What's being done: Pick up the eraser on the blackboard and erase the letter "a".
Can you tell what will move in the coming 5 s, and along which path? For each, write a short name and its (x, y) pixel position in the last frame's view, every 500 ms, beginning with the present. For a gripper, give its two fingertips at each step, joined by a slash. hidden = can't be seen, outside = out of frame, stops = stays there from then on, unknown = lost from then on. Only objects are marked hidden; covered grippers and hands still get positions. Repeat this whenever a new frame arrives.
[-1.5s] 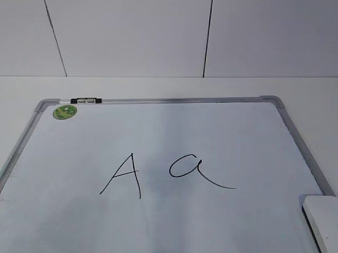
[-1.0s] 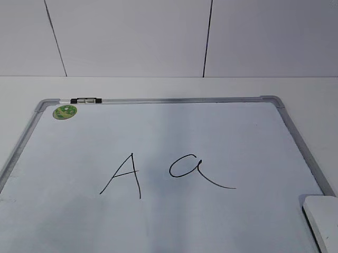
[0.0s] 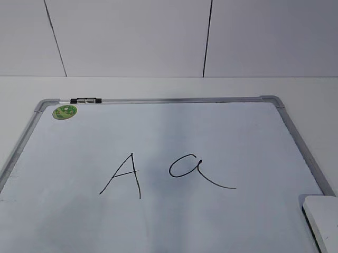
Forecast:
robot's right gripper: outside outside outside outside outside outside outside outside (332, 238)/outside (332, 239)/outside (327, 244)/outside

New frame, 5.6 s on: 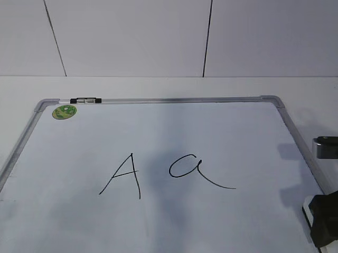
white whiteboard eraser: (333, 233) (333, 233) (333, 233) (333, 233) (332, 233) (332, 232) (335, 221) (337, 209) (337, 195) (337, 180) (337, 178)
robot's left gripper: outside outside outside outside outside outside outside outside outside (5, 154)/(28, 152) (18, 152)/(32, 152)
robot's right gripper: (322, 248)/outside (318, 246)/outside (320, 246)/outside (320, 247)/outside (320, 247)/outside (321, 246)/outside (325, 247)/outside outside outside outside (335, 185)/outside

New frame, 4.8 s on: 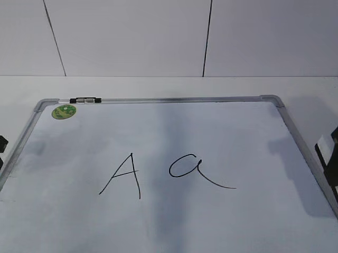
white whiteboard eraser: (337, 178) (337, 179) (337, 179) (337, 179) (337, 179) (324, 170) (311, 161) (281, 161) (240, 166) (201, 171) (202, 171)
robot's left gripper: (13, 154)/(29, 155) (23, 147)/(35, 147) (25, 151)/(37, 151) (28, 150)/(40, 150) (33, 155)/(39, 155) (37, 156)/(38, 156) stops
robot's right gripper: (337, 184)/outside (332, 185)/outside (332, 185)/outside (332, 185)/outside (332, 185)/outside (332, 185)/outside (322, 176)/outside (235, 164)/(265, 153) (192, 169)/(216, 157) (182, 172)/(205, 160) (183, 173)/(206, 161)

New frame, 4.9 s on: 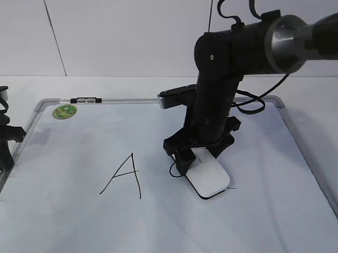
white whiteboard eraser: (201, 171) (203, 172) (195, 178) (191, 180) (208, 166) (211, 162) (183, 183) (213, 177) (243, 172) (273, 157) (303, 128)
robot's right gripper: (182, 172)/(205, 161) (185, 175)/(208, 163) (182, 176)/(205, 164) (172, 184)/(193, 168) (193, 167)/(214, 154) (193, 165)/(214, 152) (164, 187)/(185, 169) (189, 197)/(210, 178) (237, 174)/(261, 163) (250, 157)/(277, 146) (274, 124)/(307, 115)

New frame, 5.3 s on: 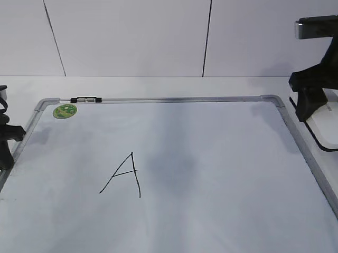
white whiteboard eraser: (325, 118) (305, 139) (296, 154) (295, 159) stops
robot's left gripper: (36, 155)/(37, 155) (36, 155)/(37, 154) (36, 155)/(37, 154) (36, 155)/(37, 154) (36, 155)/(37, 154) (36, 155)/(37, 154) (32, 155)/(39, 155) (10, 122)/(35, 121) outside outside outside
robot's right gripper: (304, 118)/(337, 112) (284, 146)/(314, 141) (280, 157)/(310, 152) (277, 160)/(308, 157) (291, 136)/(325, 132) (332, 91)/outside outside outside stops

